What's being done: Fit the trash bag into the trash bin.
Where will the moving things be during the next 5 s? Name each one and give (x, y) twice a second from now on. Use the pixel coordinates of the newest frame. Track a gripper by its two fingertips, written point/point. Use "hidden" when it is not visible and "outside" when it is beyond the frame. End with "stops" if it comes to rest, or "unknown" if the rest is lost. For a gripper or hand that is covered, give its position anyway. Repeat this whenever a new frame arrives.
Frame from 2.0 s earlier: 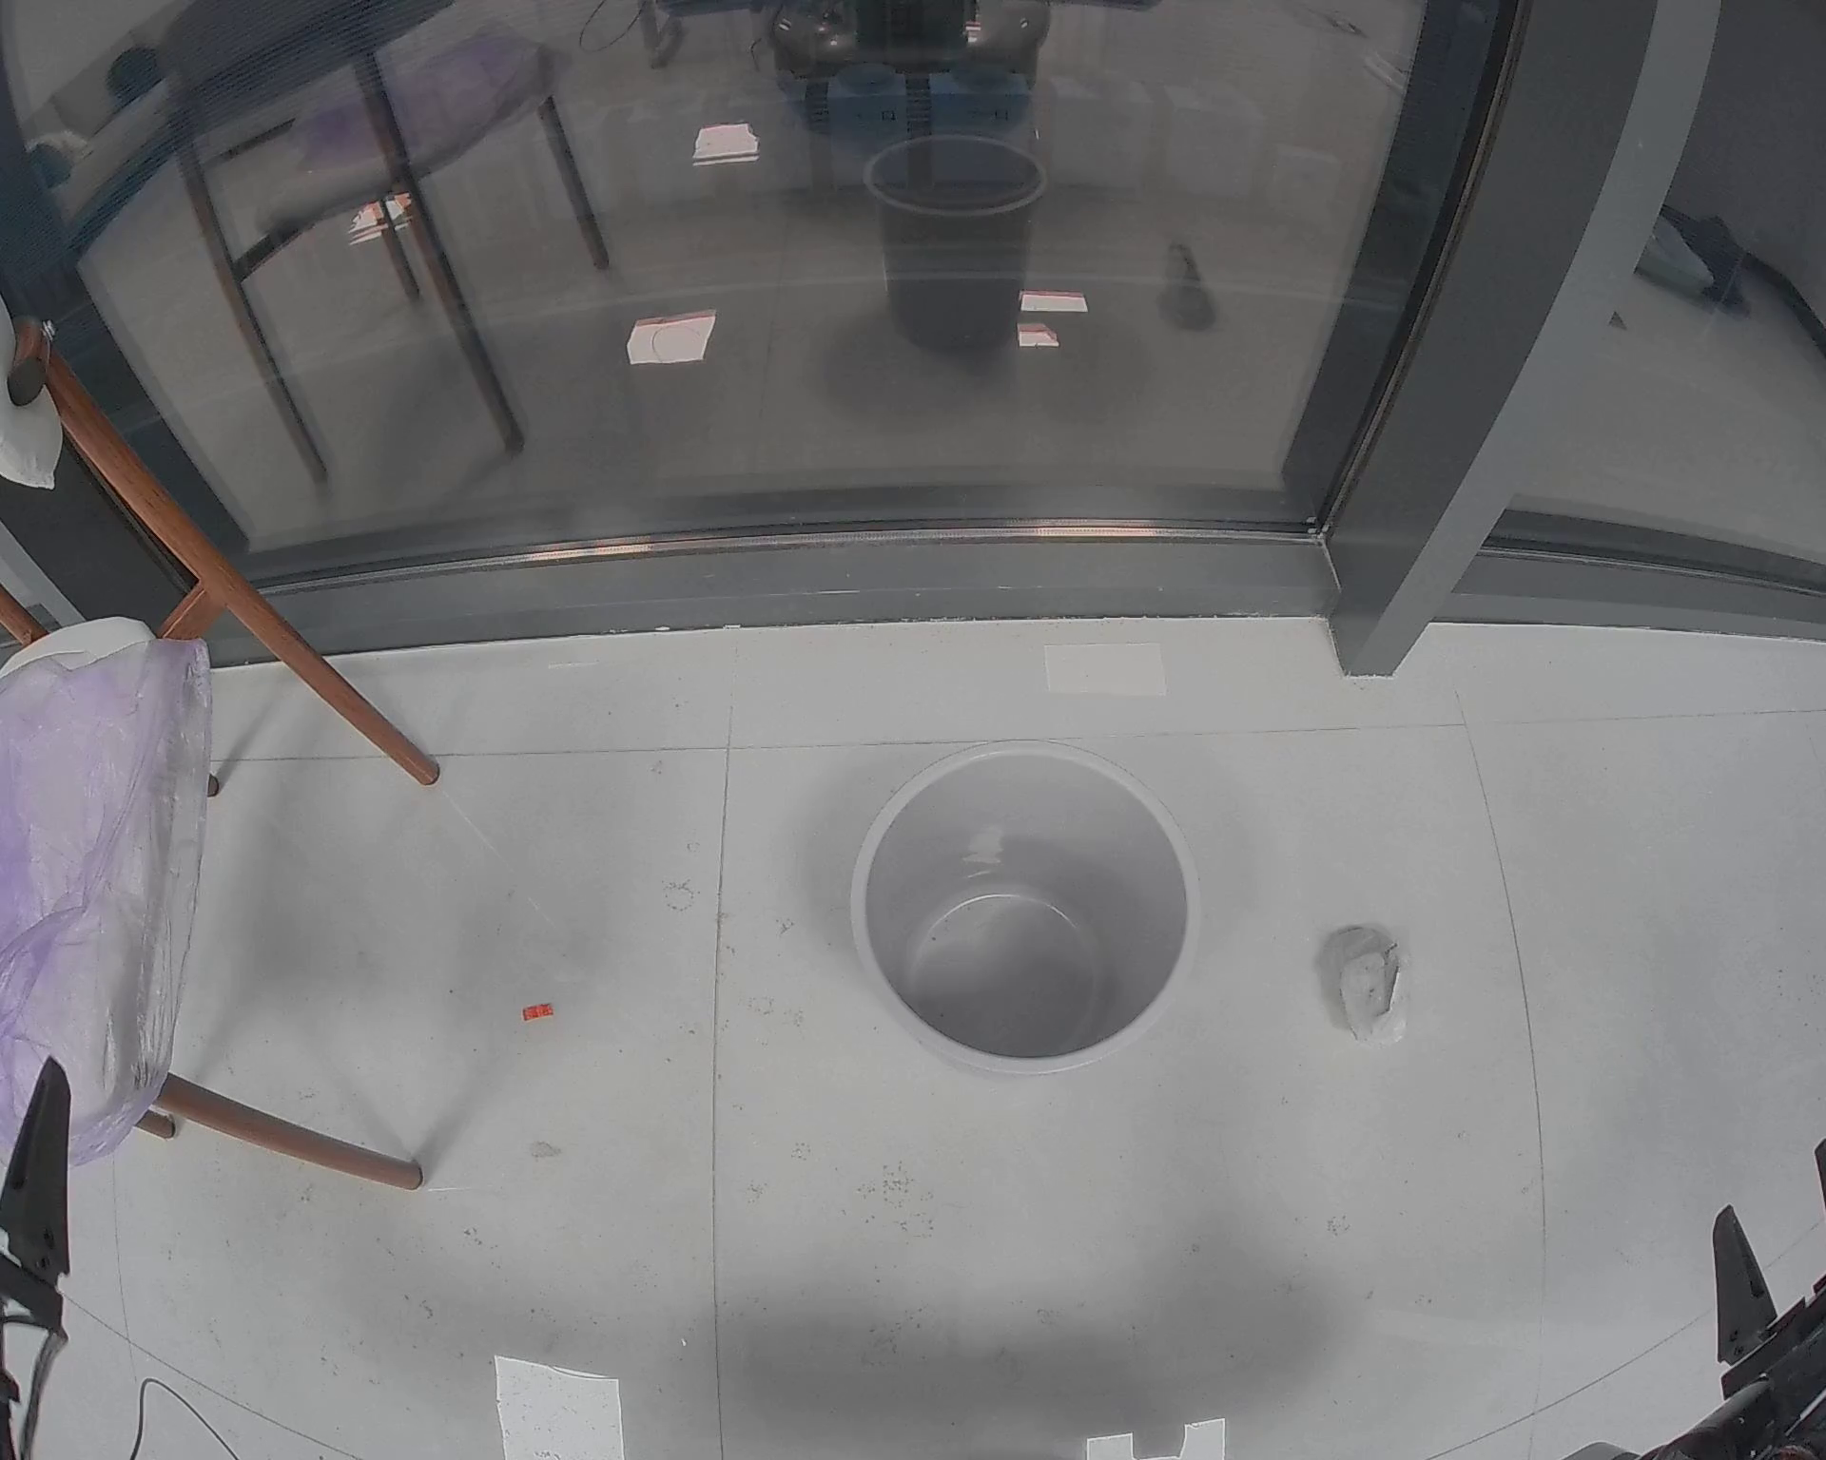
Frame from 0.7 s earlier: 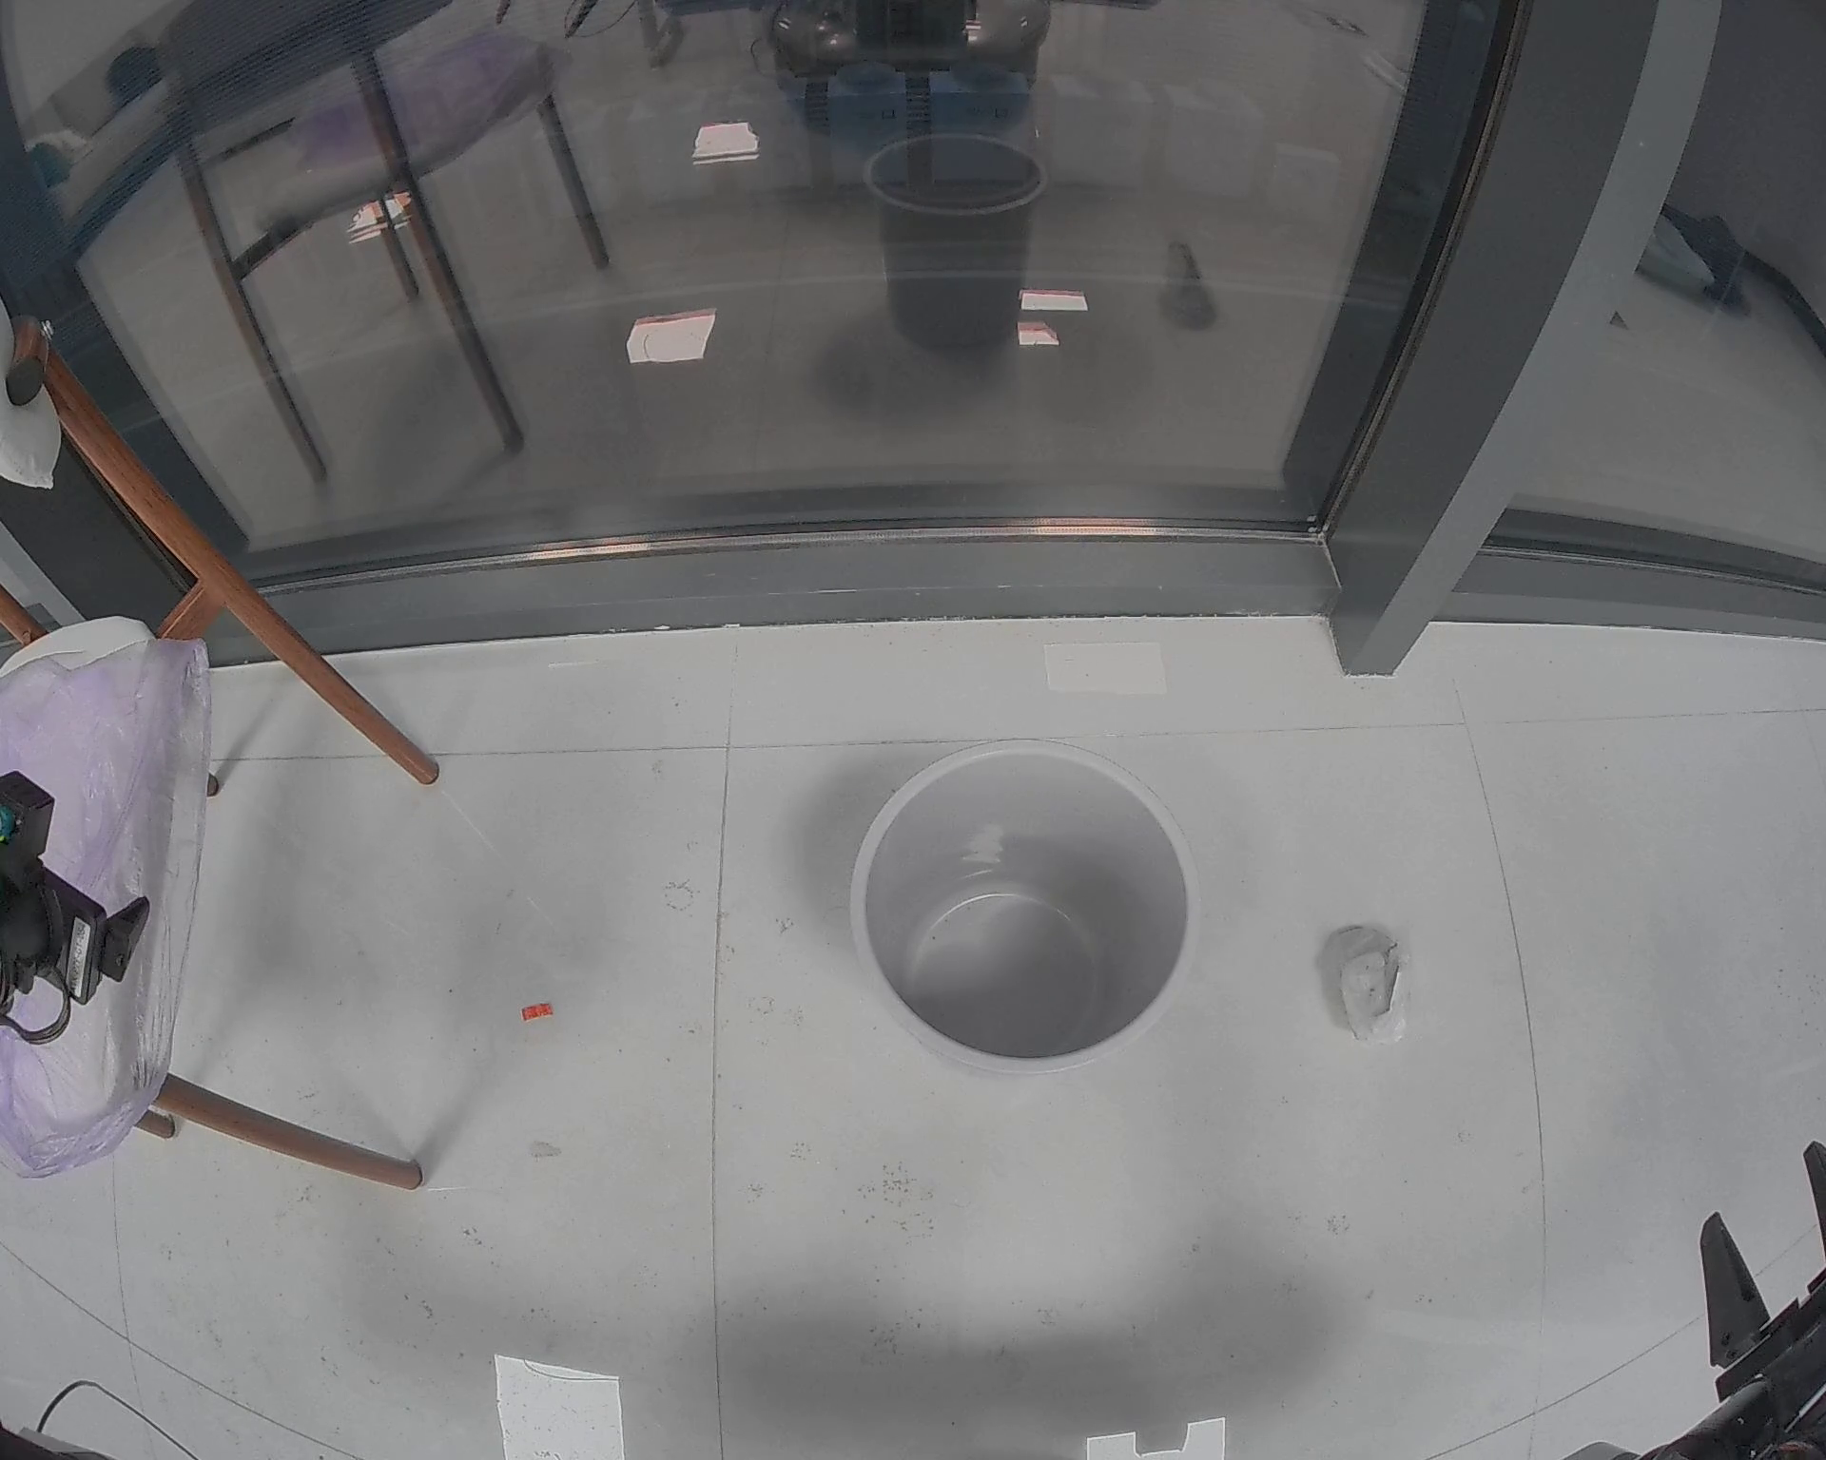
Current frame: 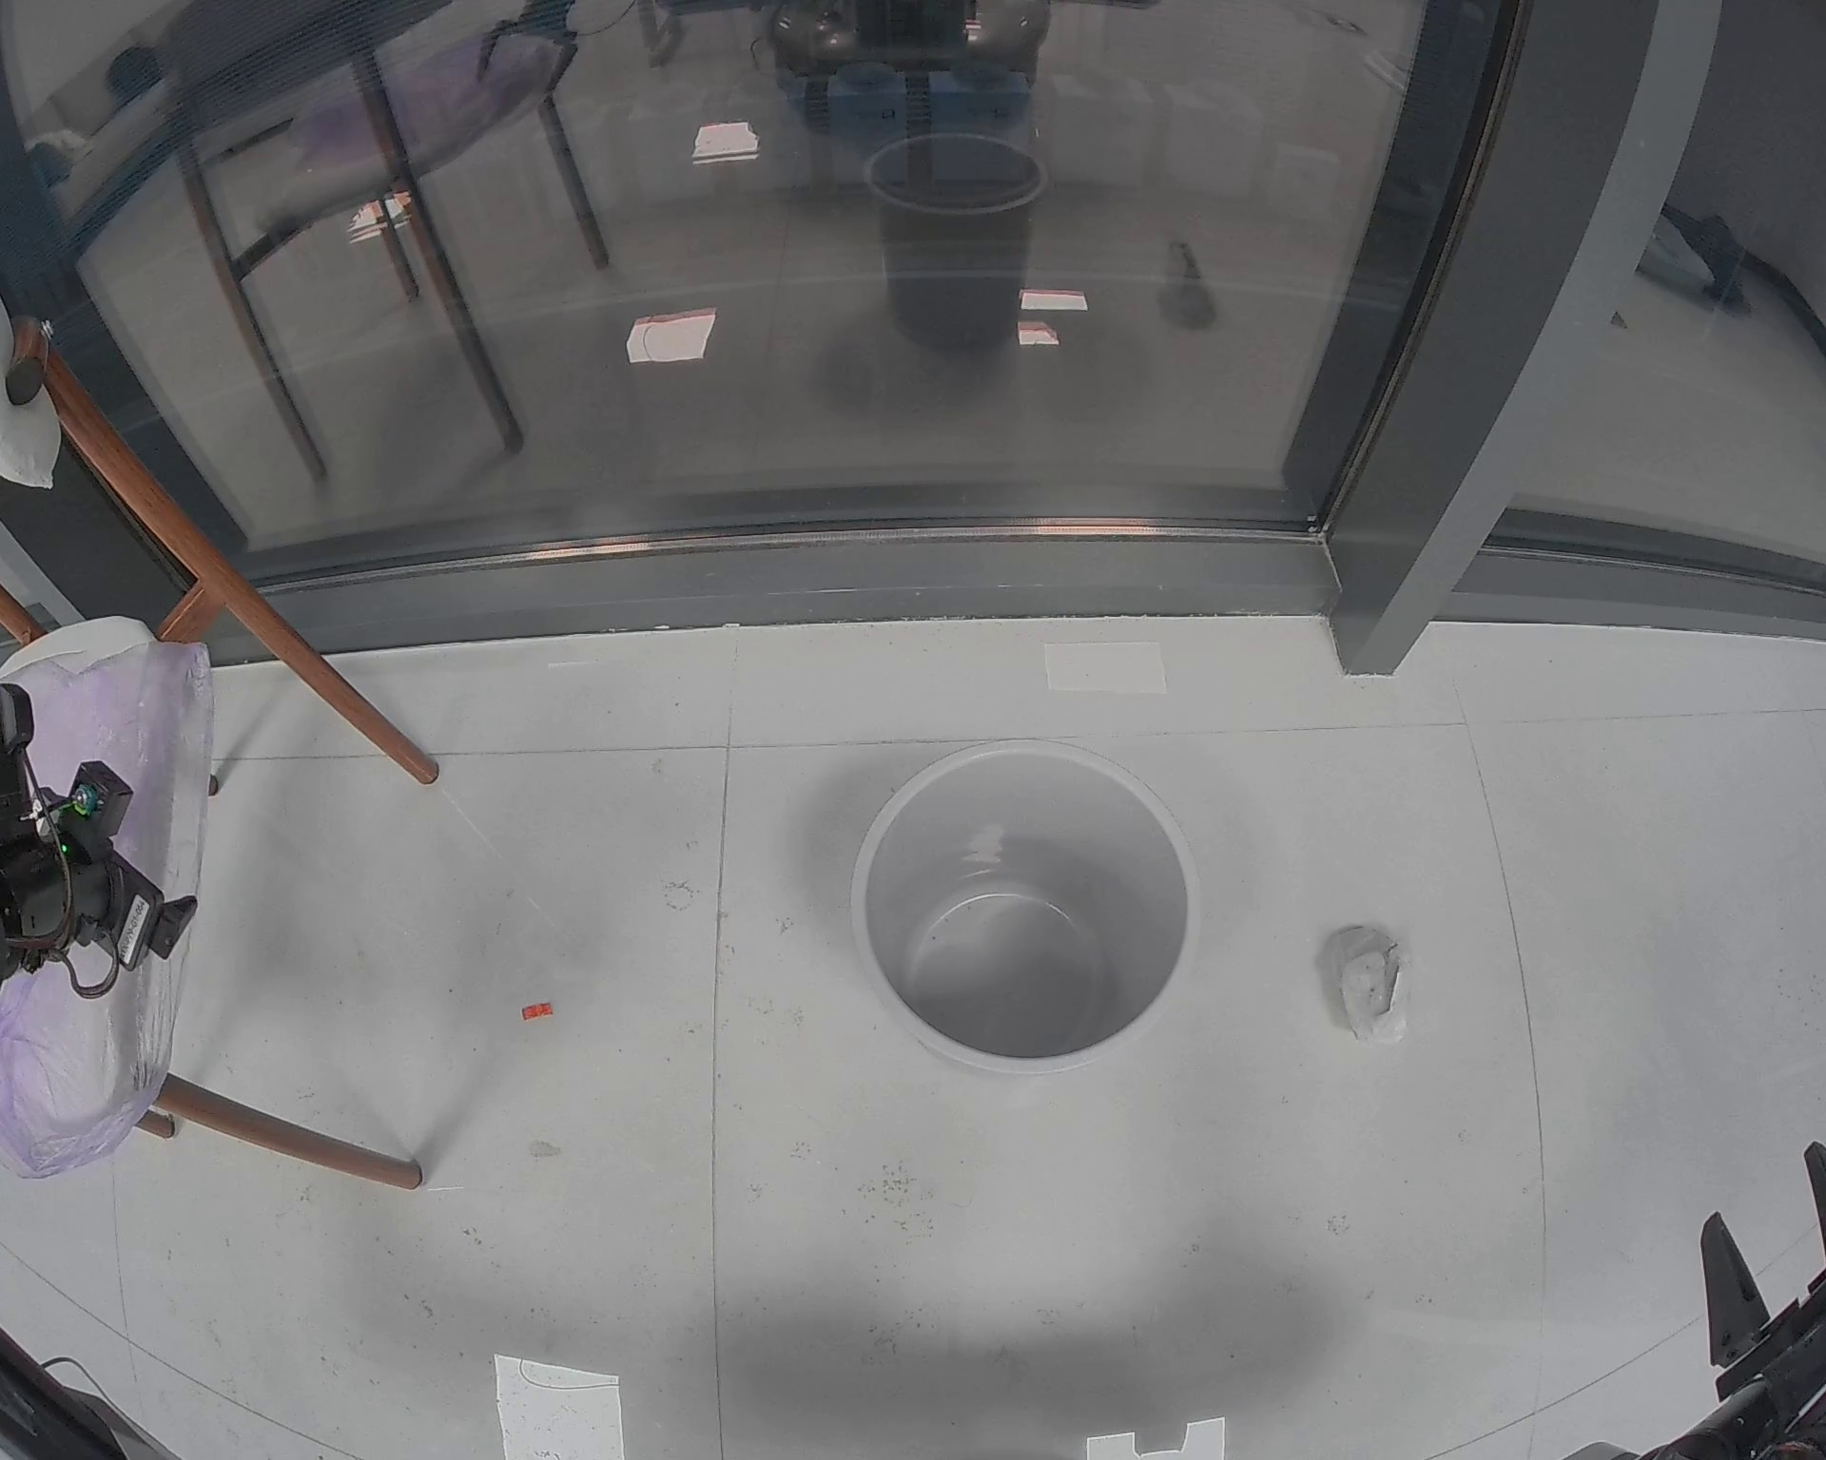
purple translucent trash bag: (77, 884) (82, 890) (102, 900) (172, 897) (388, 827) (794, 768) (1040, 796) (1031, 835) (1013, 877) (1036, 932) (1060, 987)
gray round trash bin: (1024, 907) (1024, 907) (1024, 907) (1024, 907) (1024, 907) (1024, 907) (1024, 907) (1024, 907) (1025, 936) (1028, 983) (1030, 1031)
crumpled white paper: (1369, 987) (1369, 987) (1369, 987) (1369, 987) (1369, 987) (1369, 987) (1369, 987) (1369, 987) (1371, 1007) (1374, 1040) (1377, 1074)
robot's left gripper: (89, 820)/(188, 905) (117, 839)/(184, 896) (139, 880)/(154, 893) (175, 816)/(185, 822) (404, 626)/(412, 630) (867, 495)/(878, 496) (986, 589)/(997, 587) (926, 700)/(938, 698) (912, 694)/(923, 694) (999, 694)/(1009, 693) (1010, 703)/(1020, 701)

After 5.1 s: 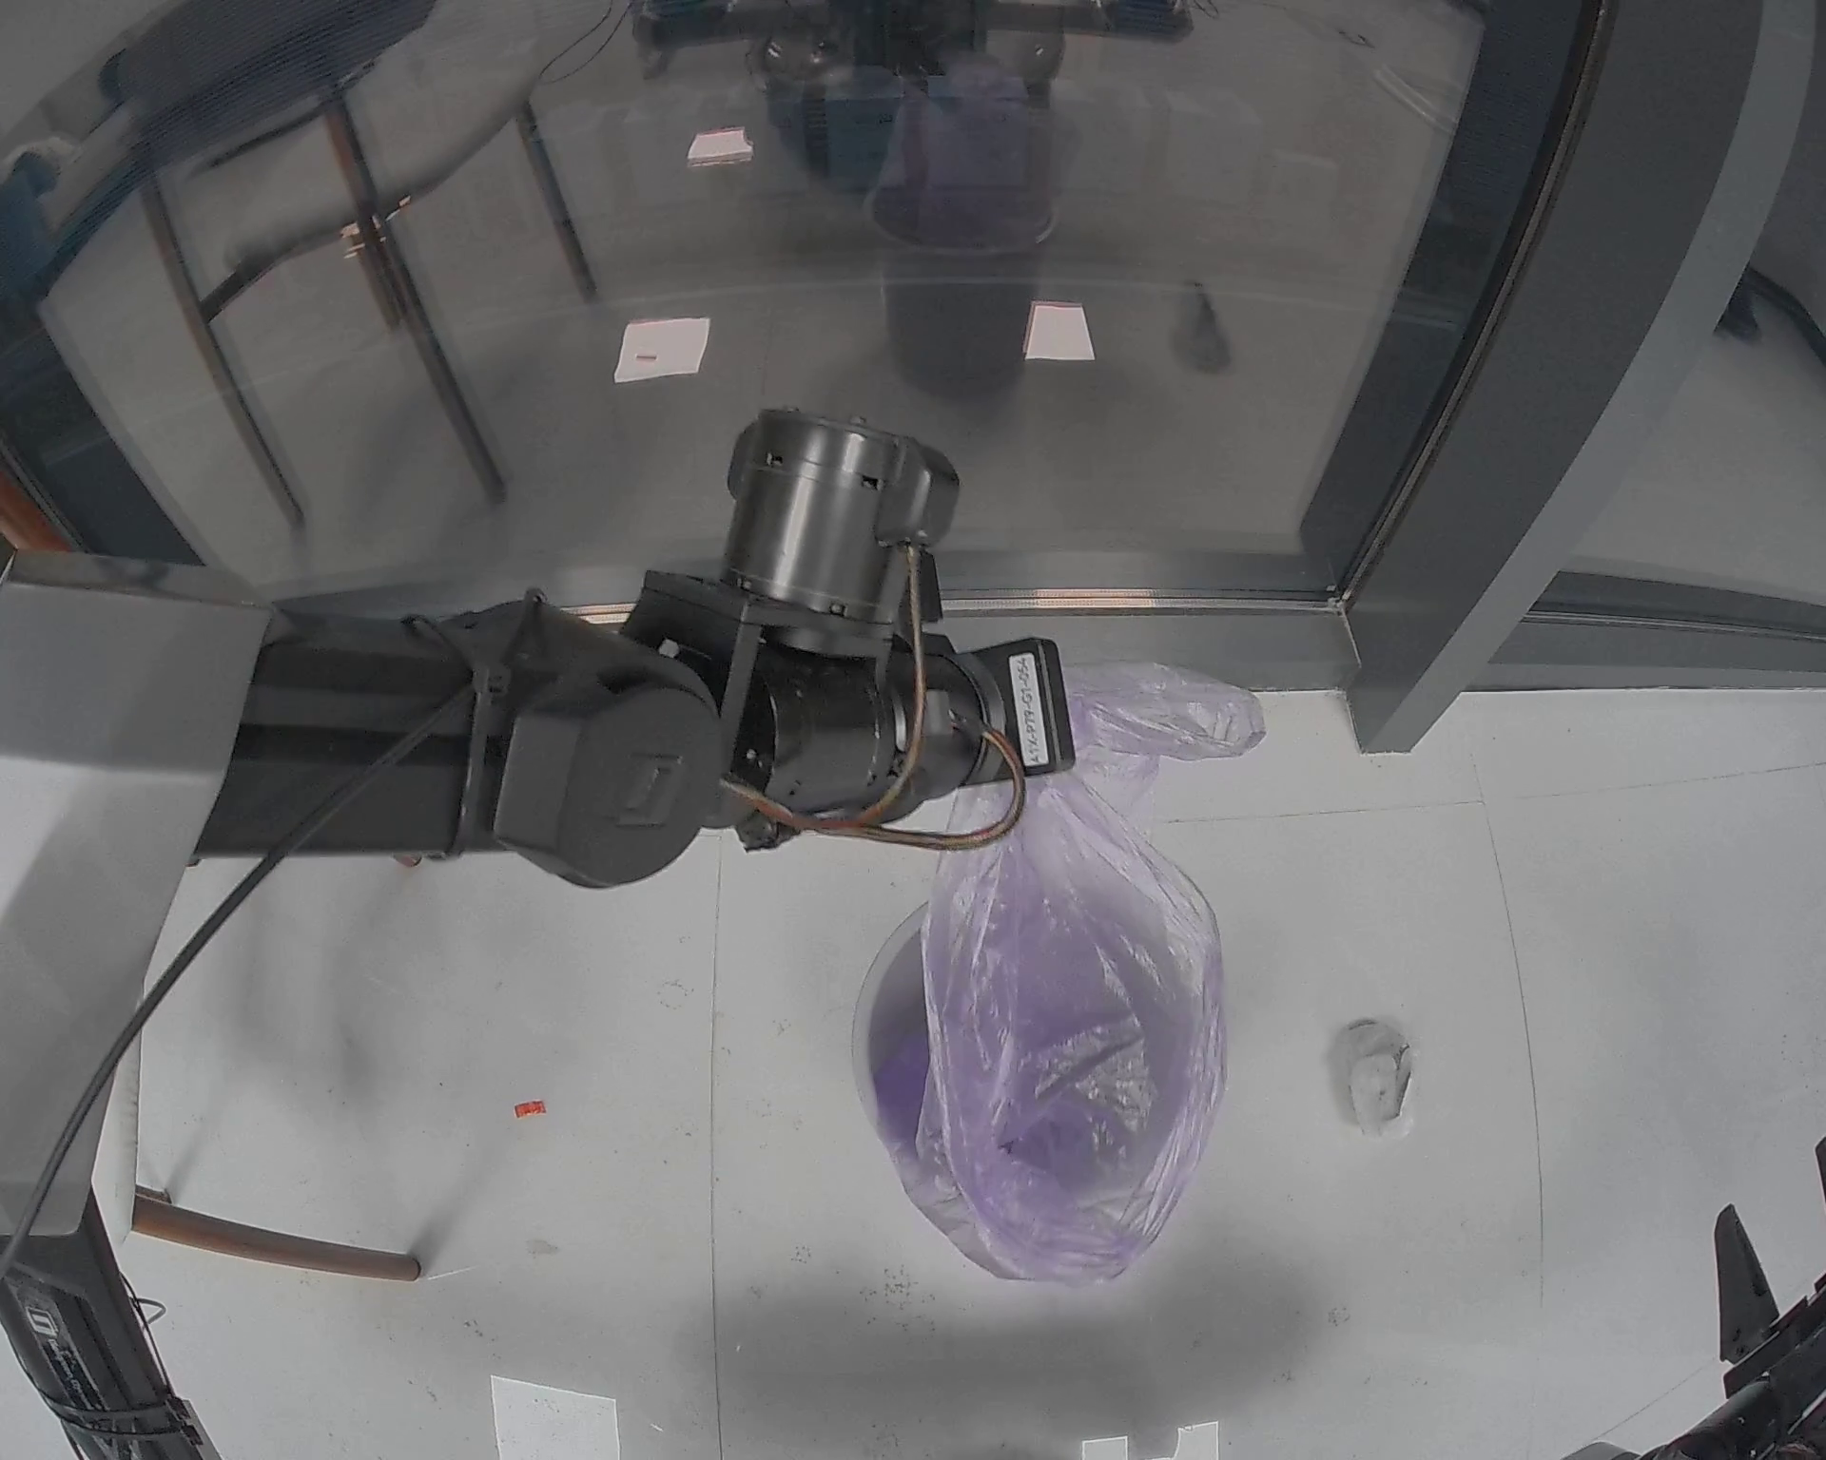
purple translucent trash bag: (1064, 998) (1080, 1060) (1095, 1122) (1100, 1145) (1097, 1142) (1095, 1136) (1094, 1127) (1092, 1119) (1088, 1108) (1087, 1089) (1083, 1068)
robot's left gripper: (1032, 736)/(1042, 734) (1037, 900)/(1048, 900) (1132, 955)/(1143, 958) (1132, 969)/(1143, 971) (1126, 970)/(1137, 972) (1119, 962)/(1130, 964) (1103, 952)/(1126, 955) (974, 984)/(1155, 1010) (914, 1010)/(1080, 1034) (965, 1009)/(975, 1010) (981, 962)/(990, 962)
robot's right gripper: (1727, 1211)/(1819, 1152) (1761, 1118)/(1797, 1080) (1476, 1084)/(1528, 1103) (1283, 906)/(1368, 974) (1228, 941)/(1328, 989) (1198, 857)/(1258, 889) (1211, 840)/(1216, 842) (1213, 854)/(1218, 856) (1212, 832)/(1217, 833) (1219, 823)/(1224, 825) (1194, 865)/(1273, 879)

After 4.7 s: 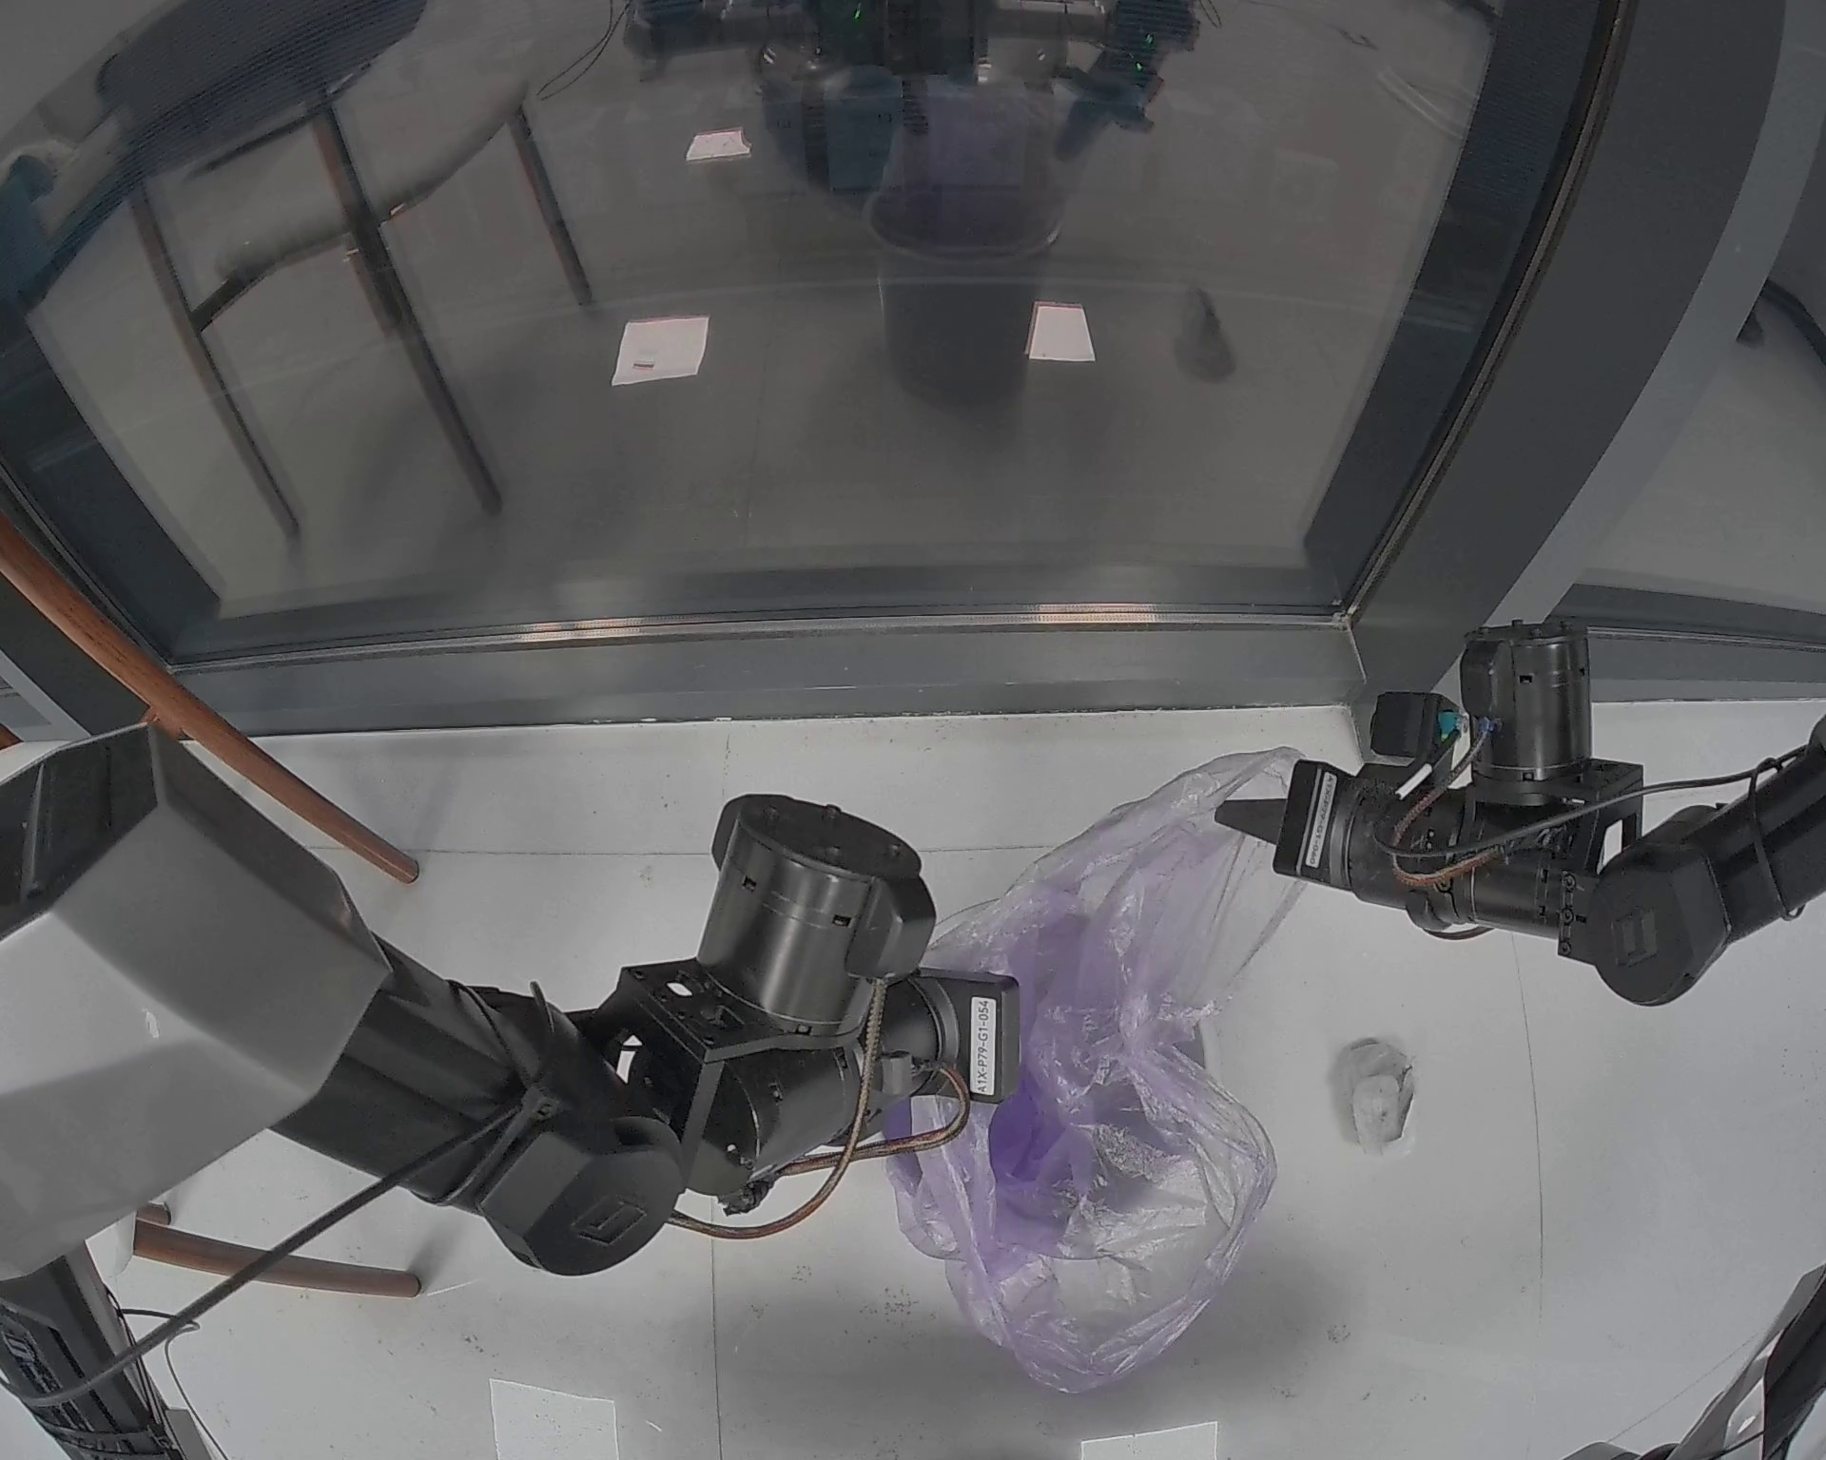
purple translucent trash bag: (1090, 1078) (1078, 1061) (1073, 1055) (1083, 1051) (1078, 1103) (1062, 1135) (1045, 1143) (1040, 1129) (1043, 1094) (1046, 1060) (1050, 1042)
robot's left gripper: (974, 986)/(984, 987) (982, 939)/(992, 940) (980, 934)/(990, 934) (934, 944)/(944, 944) (781, 1062)/(790, 1063) (790, 1088)/(798, 1089) (770, 1105)/(777, 1106) (768, 1109)/(775, 1110) (755, 987)/(762, 987) (790, 906)/(797, 906) (813, 897)/(819, 896)
robot's right gripper: (1222, 820)/(1226, 821) (1171, 951)/(1279, 957) (1085, 1003)/(1199, 991) (1182, 997)/(1187, 997) (1325, 1102)/(1329, 1101) (1285, 1084)/(1290, 1083) (1263, 1125)/(1268, 1124) (1260, 1098)/(1264, 1097) (1259, 1022)/(1264, 1021) (1263, 934)/(1267, 936) (1252, 899)/(1255, 901)

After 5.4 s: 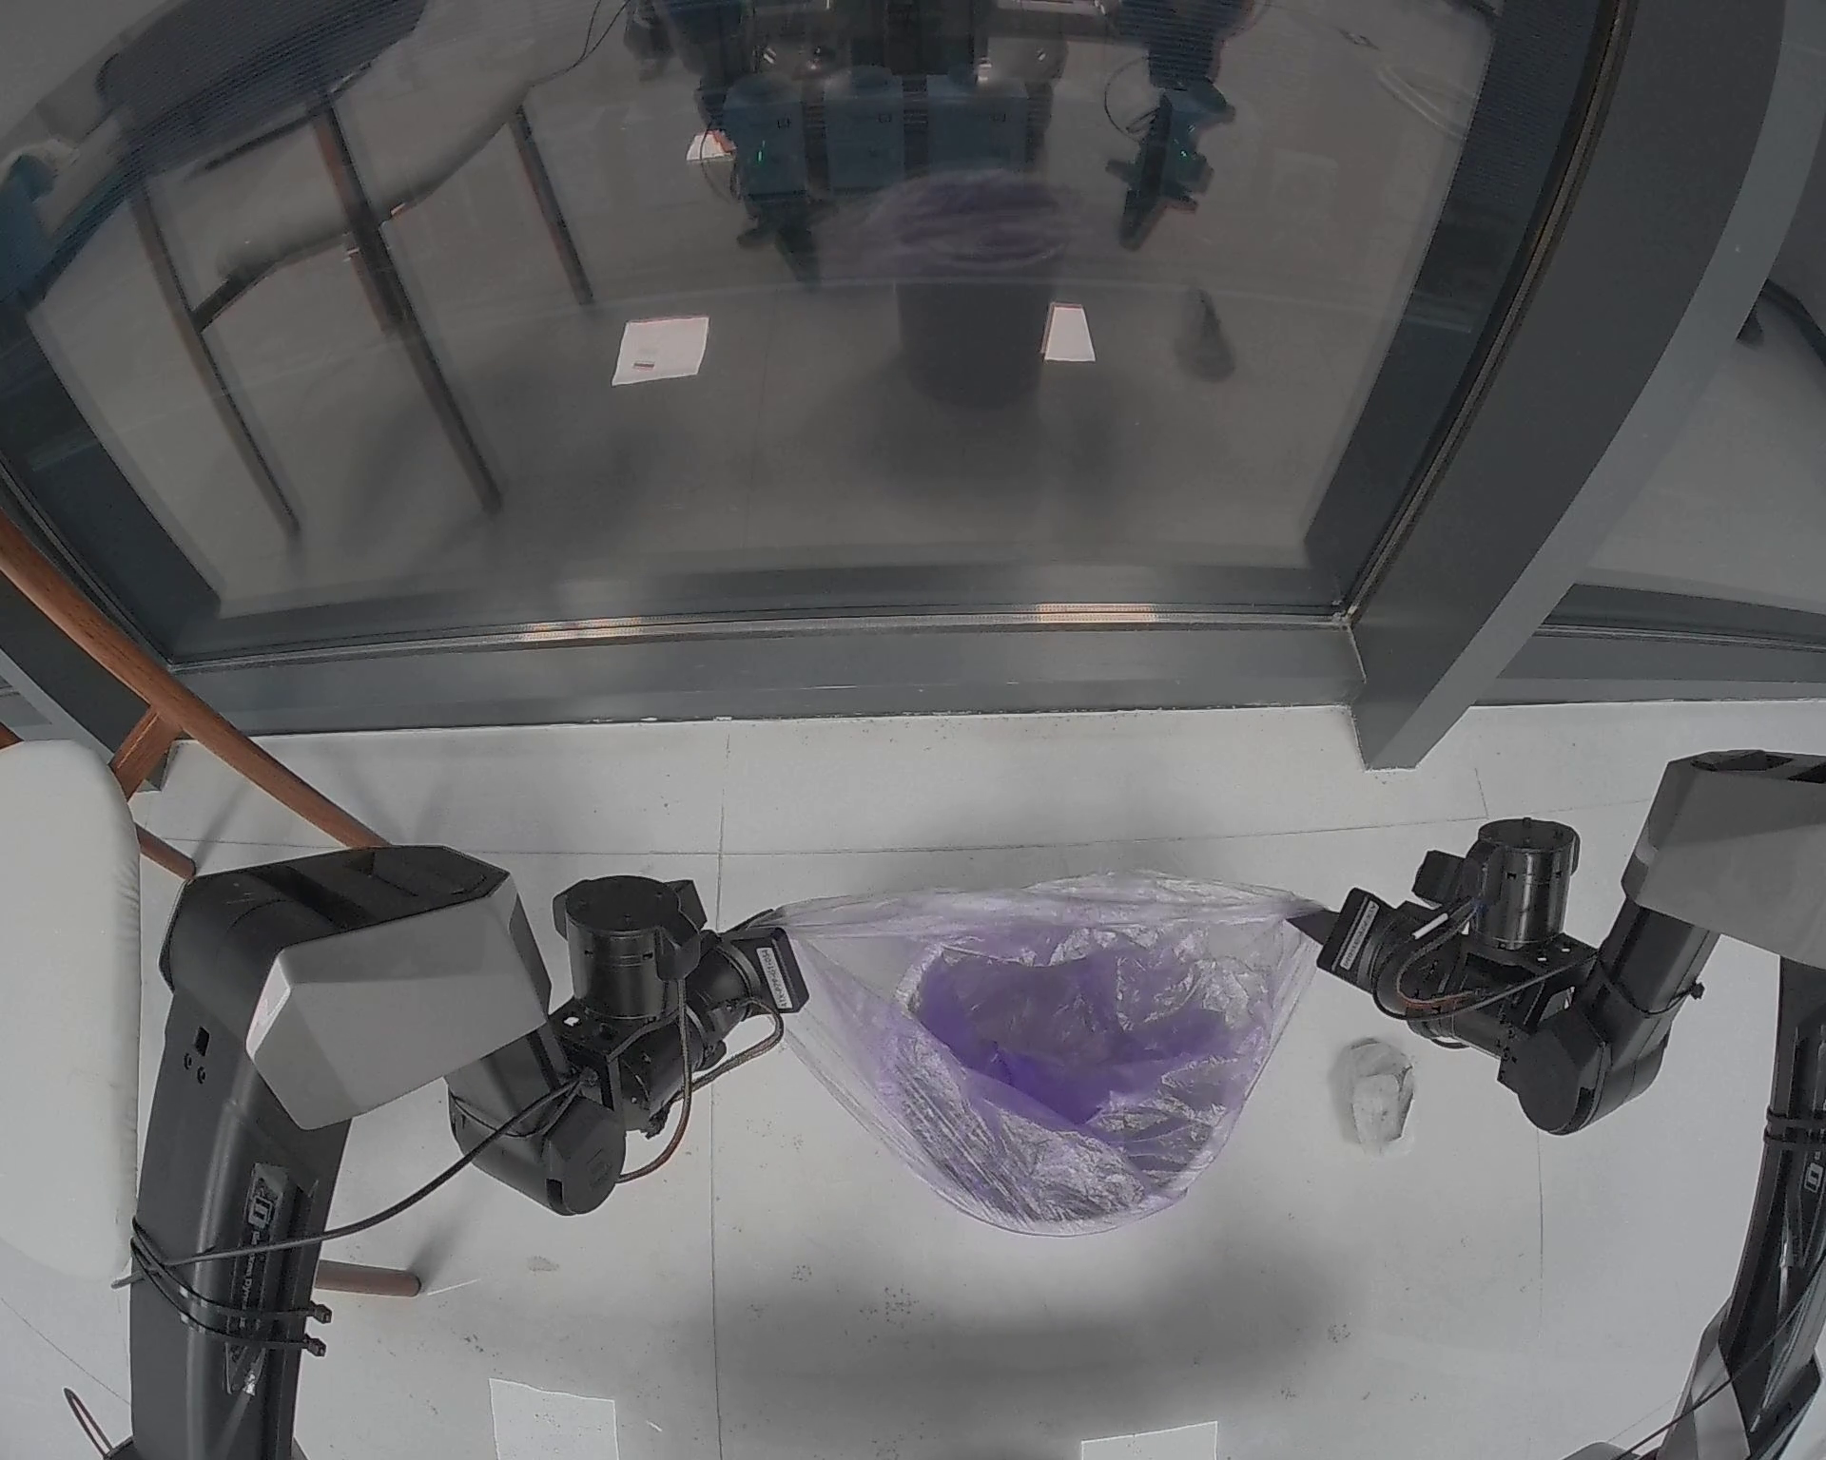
robot's left gripper: (771, 921)/(778, 920) (746, 903)/(862, 889) (741, 922)/(857, 913) (706, 948)/(828, 921) (901, 894)/(1007, 792) (939, 927)/(1045, 826) (895, 876)/(982, 779) (885, 918)/(972, 829) (868, 910)/(943, 808) (789, 873)/(864, 743) (761, 871)/(836, 738)
robot's right gripper: (1291, 917)/(1302, 923) (1246, 950)/(1313, 991) (1325, 915)/(1383, 961) (1287, 925)/(1349, 967) (1179, 877)/(1252, 926) (1127, 845)/(1203, 898) (1132, 800)/(1204, 854) (1124, 836)/(1194, 893) (1141, 810)/(1199, 884) (1307, 725)/(1343, 837) (1254, 845)/(1301, 964)

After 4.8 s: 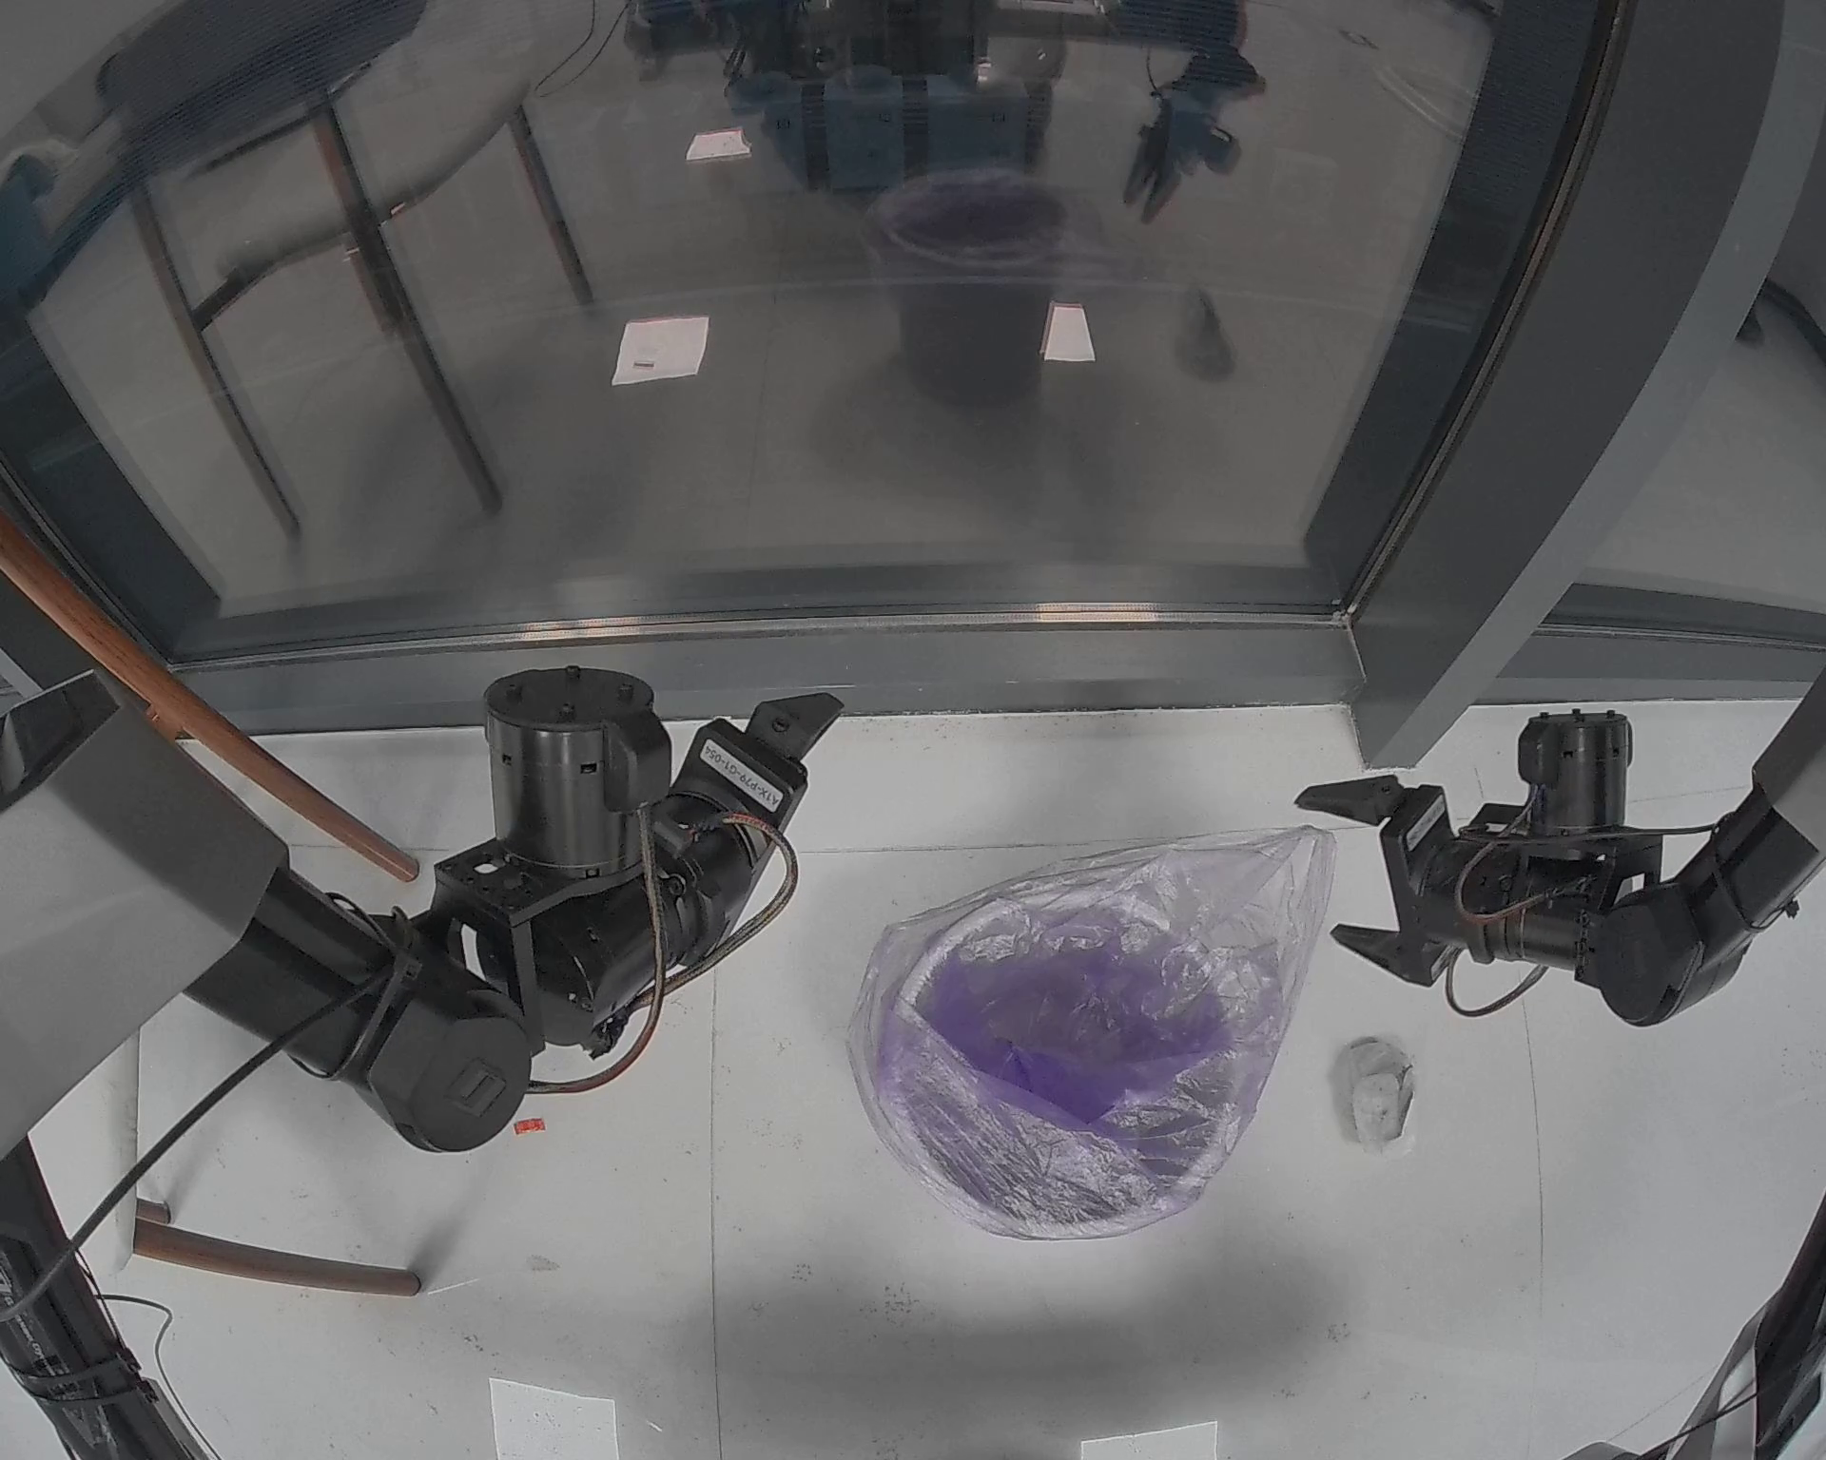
purple translucent trash bag: (1084, 1024) (1082, 1012) (1078, 944) (1073, 877) stops
gray round trash bin: (1059, 1055) (1059, 1045) (1056, 980) (1052, 914) stops
crumpled white paper: (1378, 1098) (1378, 1088) (1373, 1040) (1369, 992) (1379, 943) (1402, 835) (1425, 726) (1272, 720) (1102, 770) (1056, 845) (1041, 911)
robot's left gripper: (760, 851)/(830, 715) (734, 907)/(811, 775) (670, 947)/(738, 814) (655, 927)/(720, 791) (651, 924)/(720, 789) (643, 930)/(712, 796) (627, 905)/(695, 773) (605, 898)/(671, 766) (595, 896)/(659, 762) (585, 891)/(646, 758) (479, 815)/(521, 668)
robot's right gripper: (1299, 806)/(1335, 931) (1319, 900)/(1395, 961) (1407, 977)/(1492, 996) (1364, 976)/(1450, 992) (1342, 964)/(1429, 980) (1374, 984)/(1383, 986) (1435, 761)/(1442, 764) (1274, 724)/(1281, 728) (1095, 747)/(1102, 749) (1065, 872)/(1072, 874) (1056, 809)/(1149, 835)

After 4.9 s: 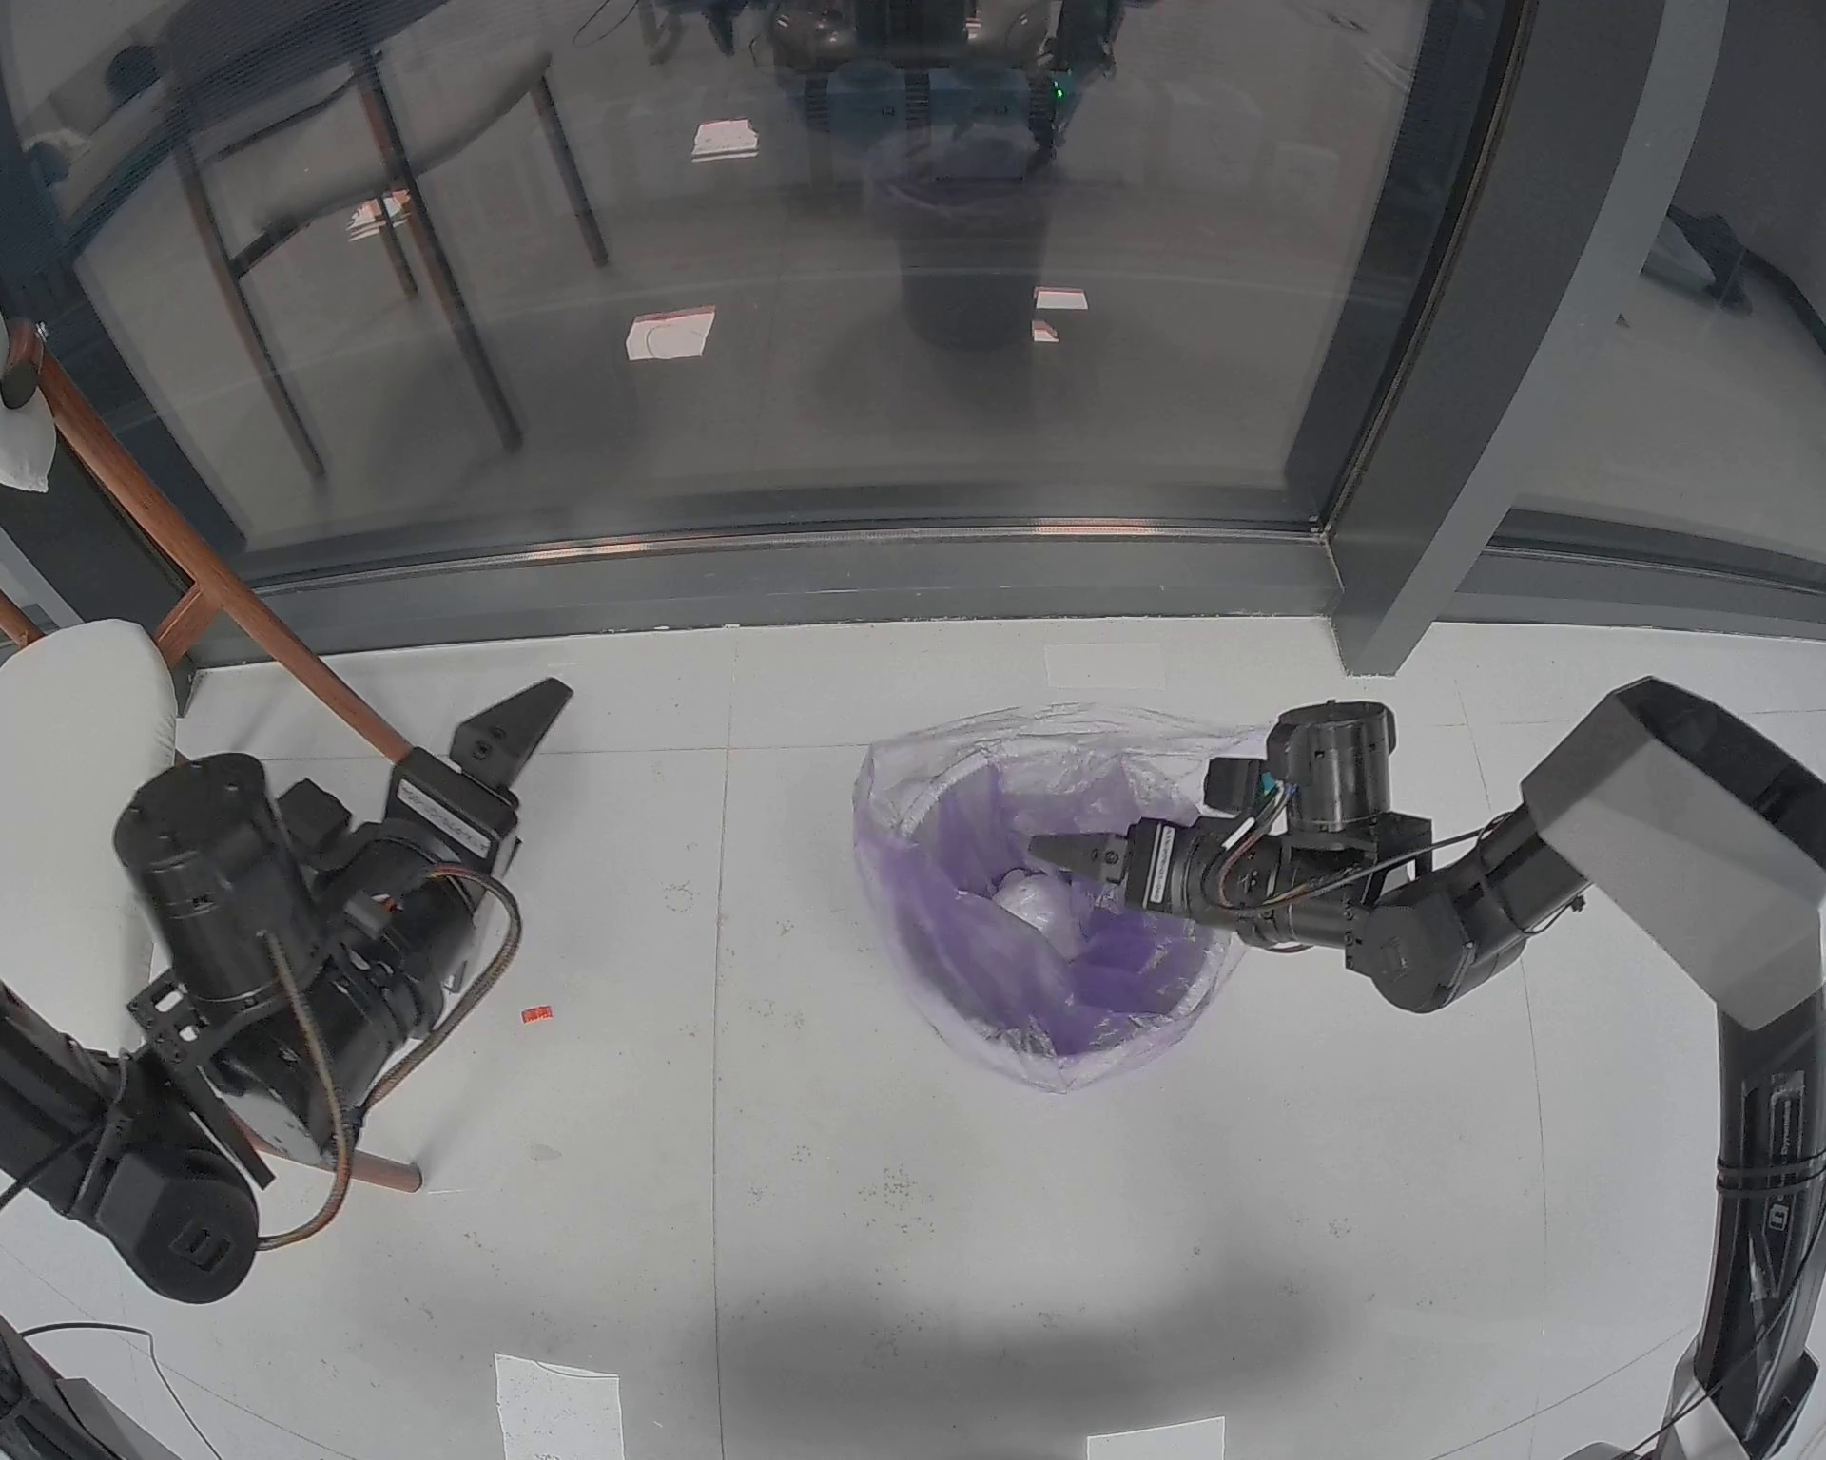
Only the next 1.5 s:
robot's left gripper: (513, 843)/(561, 700) (307, 799)/(346, 666) (161, 950)/(218, 886) (150, 1226)/(277, 1297)
robot's right gripper: (1035, 847)/(1125, 869) (1281, 640)/(1380, 693) (1675, 735)/(1740, 769) (1727, 1162)/(1817, 1112)

